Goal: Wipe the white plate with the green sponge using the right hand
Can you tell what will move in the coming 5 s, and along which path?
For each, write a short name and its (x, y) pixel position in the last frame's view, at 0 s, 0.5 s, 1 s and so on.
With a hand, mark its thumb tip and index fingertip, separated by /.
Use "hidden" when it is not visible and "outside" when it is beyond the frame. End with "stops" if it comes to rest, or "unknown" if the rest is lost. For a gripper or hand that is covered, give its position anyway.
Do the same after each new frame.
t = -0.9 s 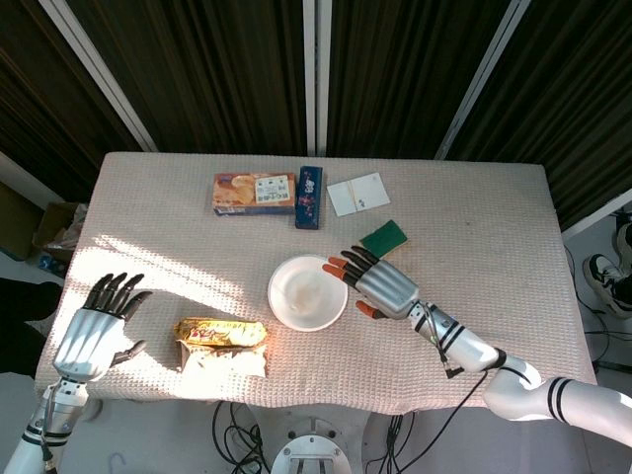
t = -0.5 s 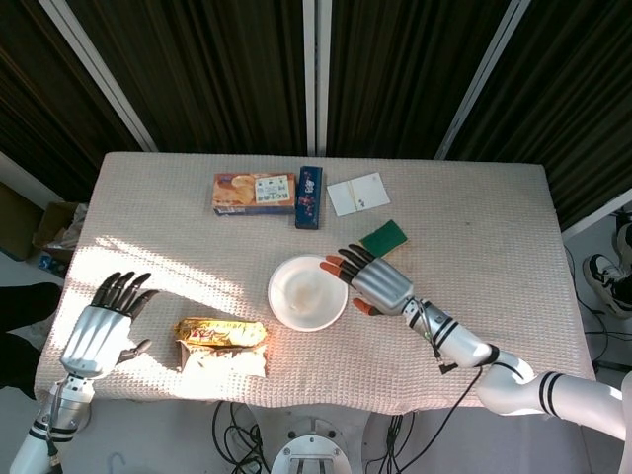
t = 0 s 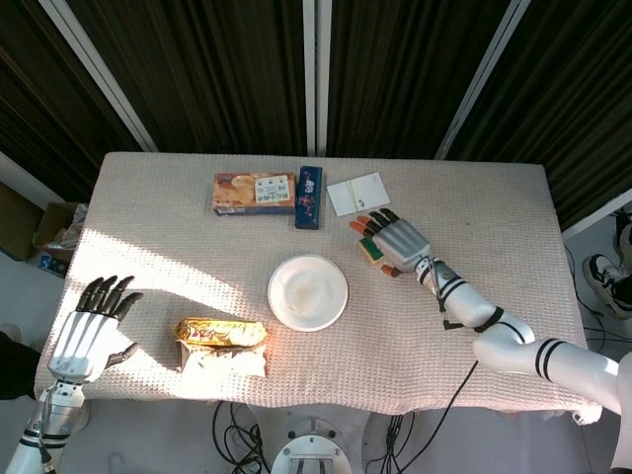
green and yellow sponge: (383, 242) (383, 242) (383, 242) (382, 242) (367, 247) (319, 281) (301, 283) (302, 279) (310, 270) (309, 272) (317, 258)
white plate: (308, 292) (308, 292) (308, 292) (308, 292) (308, 292) (308, 292) (307, 292) (307, 290) (312, 281) stops
left robot hand: (137, 345)/(142, 294) (128, 353)/(129, 301) (125, 353)/(125, 301) (123, 354)/(122, 301) (120, 355)/(119, 303) (116, 359)/(115, 307) stops
right robot hand: (382, 268)/(351, 223) (397, 259)/(363, 220) (393, 257)/(363, 224) (392, 256)/(365, 226) (378, 259)/(353, 234) (328, 284)/(301, 281) (314, 286)/(281, 293) (315, 282)/(280, 289) (322, 276)/(290, 277) (322, 278)/(289, 279) (329, 264)/(298, 261)

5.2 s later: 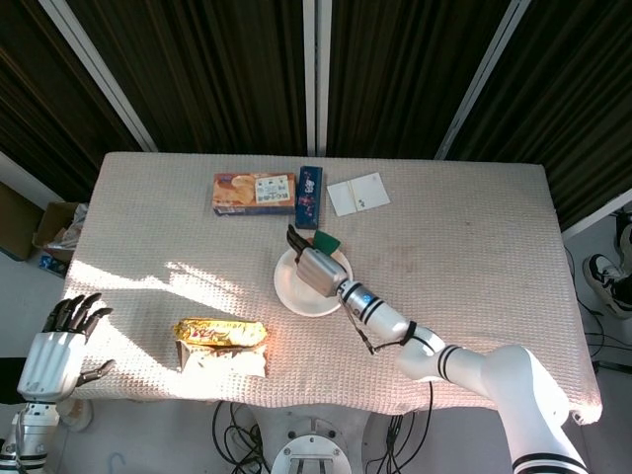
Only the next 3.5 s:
green and yellow sponge: (320, 252) (315, 253) (314, 258) (307, 263) (303, 276) (320, 271) (361, 253) (377, 256)
right robot hand: (332, 258)/(302, 253) (328, 261)/(300, 246) (326, 267)/(298, 251) (319, 273)/(291, 255) (316, 283)/(287, 270) (332, 277)/(302, 269) (373, 260)/(339, 256) (384, 267)/(356, 240)

